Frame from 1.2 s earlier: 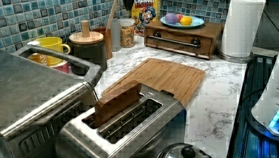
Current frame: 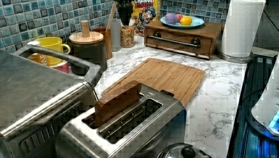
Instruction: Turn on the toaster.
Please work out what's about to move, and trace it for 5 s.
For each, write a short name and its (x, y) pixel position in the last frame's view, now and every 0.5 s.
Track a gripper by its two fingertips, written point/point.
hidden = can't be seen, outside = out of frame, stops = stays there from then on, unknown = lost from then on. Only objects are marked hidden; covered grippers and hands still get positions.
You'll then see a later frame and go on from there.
brown toast slice: (119, 106) (119, 106) (119, 106) (119, 106) (119, 106) (119, 106) (118, 108) (118, 111) (118, 114) (116, 119) (116, 121)
black robot gripper: (124, 25)/(127, 25) (141, 54)/(144, 53) (157, 69)/(160, 68) (163, 74)/(167, 73) (165, 79)/(170, 79) (167, 84)/(172, 84) (169, 92)/(174, 92) (170, 98)/(175, 99) (168, 103)/(173, 104) (165, 108)/(169, 109) (163, 110)/(167, 111)

